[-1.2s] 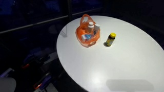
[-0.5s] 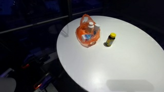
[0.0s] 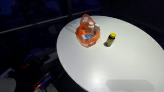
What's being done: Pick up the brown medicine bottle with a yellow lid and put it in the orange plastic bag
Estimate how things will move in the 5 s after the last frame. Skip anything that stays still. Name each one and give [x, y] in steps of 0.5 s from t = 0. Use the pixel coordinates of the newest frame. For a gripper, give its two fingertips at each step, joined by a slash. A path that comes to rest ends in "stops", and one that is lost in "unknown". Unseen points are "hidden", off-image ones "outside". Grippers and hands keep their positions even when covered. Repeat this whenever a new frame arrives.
gripper: outside outside outside [93, 3]/[84, 2] [100, 13]/[92, 10] [100, 13]/[91, 10] [105, 21]/[98, 17] [109, 30]/[104, 25] [114, 35]/[109, 29] [116, 39]/[112, 34] [116, 36]/[114, 33]

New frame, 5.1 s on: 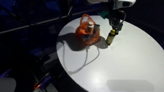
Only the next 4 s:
brown medicine bottle with yellow lid: [111, 37] [109, 28] [102, 21] [92, 18] [88, 21] [86, 24] [85, 28] [84, 30] [84, 30]
gripper: [116, 35]/[114, 32] [115, 26]/[112, 23] [108, 18]/[105, 16] [97, 13]/[95, 11] [92, 17]/[90, 15] [90, 23]/[88, 21] [88, 27]/[86, 25] [89, 23]/[85, 19] [86, 21]/[81, 17]

